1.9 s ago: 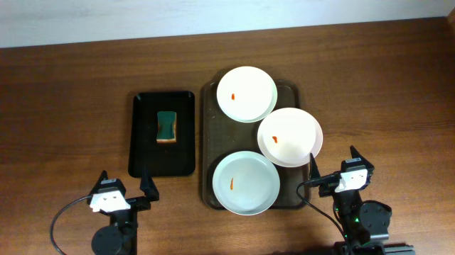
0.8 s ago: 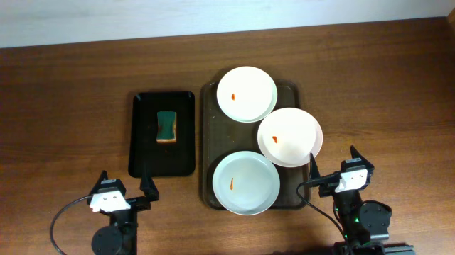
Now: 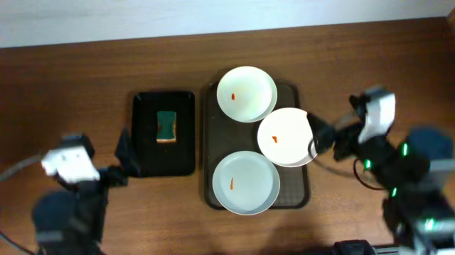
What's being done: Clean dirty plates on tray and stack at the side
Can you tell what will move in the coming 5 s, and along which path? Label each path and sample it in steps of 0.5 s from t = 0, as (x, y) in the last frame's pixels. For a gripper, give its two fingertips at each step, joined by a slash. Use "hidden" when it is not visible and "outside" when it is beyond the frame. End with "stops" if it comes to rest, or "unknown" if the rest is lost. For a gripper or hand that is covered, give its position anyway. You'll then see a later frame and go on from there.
green and orange sponge: (166, 127) (166, 127) (166, 129) (165, 136) (164, 142) (165, 140) (176, 126) (211, 121) (241, 125) (264, 144) (261, 141)
pale pink plate: (290, 137) (290, 137) (290, 137) (290, 137) (290, 137) (290, 137) (289, 137) (283, 138) (278, 138) (273, 138) (266, 139)
cream plate: (247, 94) (247, 94) (247, 94) (247, 94) (247, 94) (247, 94) (246, 94) (245, 93) (243, 91) (242, 89) (240, 86)
pale blue plate: (246, 183) (246, 183) (246, 183) (246, 183) (246, 183) (246, 183) (245, 183) (241, 186) (238, 188) (235, 191) (235, 193)
robot's left gripper: (78, 139)/(125, 133) (117, 113)/(155, 108) (164, 128)/(174, 128) (153, 113)/(175, 113) (156, 129)/(176, 130) (167, 142)/(167, 142) (174, 114)/(174, 114) (222, 101)/(222, 101) (254, 109)/(254, 109) (271, 136)/(271, 136) (268, 132)/(268, 132)
robot's right gripper: (310, 117)/(350, 101) (290, 101)/(320, 102) (296, 107)/(320, 109) (296, 107)/(321, 110) (296, 109)/(321, 111) (307, 116)/(333, 119) (285, 131)/(300, 131) (316, 130)/(324, 131) (301, 135)/(302, 136) (298, 137)/(301, 138) (293, 143)/(294, 144)

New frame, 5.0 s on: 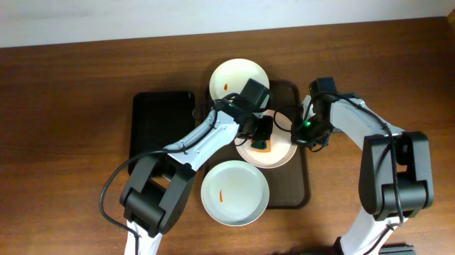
green and orange sponge: (261, 141) (255, 142) hidden (157, 117) (157, 133) stops
pale pink plate: (266, 139) (266, 139) (262, 139) (262, 139) (254, 137) (213, 128) (173, 120) (153, 103) (151, 94) (193, 104) (319, 75)
robot's left gripper: (268, 132)/(268, 132) (258, 132)/(258, 132) (227, 111)/(227, 111) (151, 106)/(151, 106) (138, 118)/(171, 114) (74, 96)/(117, 83) (66, 108)/(111, 94) stops
robot's right gripper: (293, 143)/(294, 144) (293, 143)/(293, 144) (291, 146)/(291, 146) (291, 146)/(291, 146) (291, 143)/(292, 143) (247, 91)/(247, 90) (185, 99)/(185, 99) (178, 86)/(178, 86) (178, 80)/(178, 80) (207, 95)/(207, 95) (363, 86)/(363, 86)

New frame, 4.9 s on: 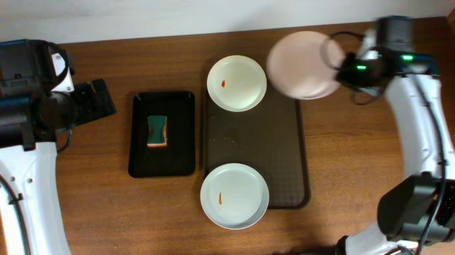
green and orange sponge: (157, 131) (157, 131) (157, 131) (157, 131) (157, 131) (157, 131) (157, 131) (161, 138) (160, 140) (165, 128) (186, 109)
pale pink plate: (306, 65) (372, 115) stops
cream plate: (237, 83) (237, 83) (237, 83) (241, 101) (246, 127) (247, 127) (250, 125) stops
robot's left gripper: (65, 108)/(110, 94) (65, 108)/(110, 94) (65, 108)/(110, 94) (66, 109)/(111, 95) (81, 107)/(125, 95) (94, 106)/(135, 96) (144, 125)/(158, 122) (152, 133)/(172, 131) (155, 140)/(168, 139) (157, 137)/(163, 136) (188, 97)/(188, 97)
robot's right gripper: (339, 76)/(339, 76) (391, 132)/(394, 137) (289, 89)/(304, 90) (264, 103)/(266, 103) (269, 113)/(283, 111) (276, 126)/(276, 126) (276, 126)/(291, 127) (276, 126)/(291, 127) (276, 126)/(291, 127) (276, 126)/(291, 126) (280, 122)/(280, 122)

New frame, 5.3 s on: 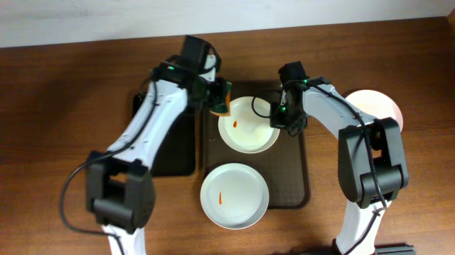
green and orange sponge: (222, 102) (232, 119) (199, 119) (157, 114) (156, 120) (155, 126) (155, 130) stops
cream plate: (249, 125) (248, 124) (249, 125) (246, 124) (216, 112) (186, 101) (186, 90) (245, 79) (303, 68) (341, 93) (372, 117)
robot's left gripper: (224, 96)/(224, 96) (243, 120)/(243, 120) (213, 106)/(213, 106) (158, 113)/(158, 113) (140, 110)/(174, 103) (88, 98)/(136, 89) (80, 109)/(130, 100) stops
robot's right gripper: (278, 126)/(278, 126) (277, 127)/(278, 127) (277, 129)/(277, 129) (280, 129)/(280, 129) (281, 126)/(282, 126) (219, 88)/(220, 88) (192, 78)/(192, 78) (196, 77)/(196, 77) (318, 73)/(318, 73) (384, 124)/(394, 138) (274, 146)/(290, 146)

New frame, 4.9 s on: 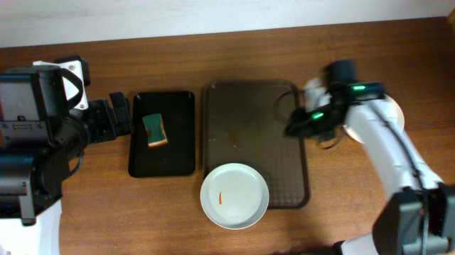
green and orange sponge: (155, 130) (155, 130) (155, 130) (155, 130) (156, 131) (159, 136) (160, 142) (161, 148) (177, 131) (201, 103) (206, 107)
pale blue plate: (235, 196) (240, 212) (264, 141) (262, 139) (260, 138) (260, 138) (259, 138) (259, 137) (259, 136) stops
robot's left gripper: (79, 108)/(129, 99) (79, 107)/(129, 98) (79, 107)/(129, 98) (83, 105)/(132, 96) (138, 128)/(156, 124) (162, 136)/(163, 136) (164, 128)/(166, 128) (153, 132)/(169, 130) (164, 130)/(164, 130) (232, 100)/(232, 100) (254, 125)/(254, 125)
robot's right gripper: (288, 131)/(304, 133) (269, 199)/(270, 199) (291, 141)/(298, 141) (291, 141)/(294, 141) (289, 137)/(289, 137) (289, 137)/(289, 137) (289, 136)/(289, 136) (288, 136)/(288, 136) (288, 136)/(288, 136) (286, 132)/(286, 132) (286, 133)/(286, 133)

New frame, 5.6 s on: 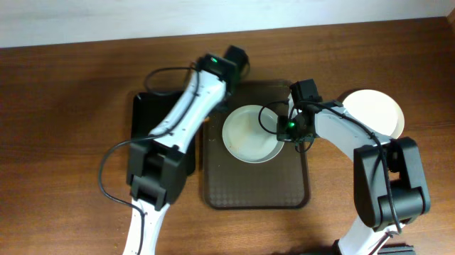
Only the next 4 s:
green and orange sponge: (210, 113) (159, 119) (160, 135) stops
pale blue plate: (253, 134) (254, 134) (228, 125) (185, 107) (178, 98) (171, 90) (175, 91) (204, 89) (330, 96)
robot's left gripper: (204, 105)/(204, 105) (159, 118)/(162, 118) (85, 106)/(129, 96) (74, 116)/(120, 105) stops
robot's right gripper: (283, 136)/(283, 136) (283, 136)/(283, 136) (281, 122)/(281, 122) (190, 92)/(190, 92) (191, 80)/(191, 80) (194, 75)/(194, 74) (191, 68)/(191, 68) (221, 83)/(221, 83) (401, 95)/(401, 95)

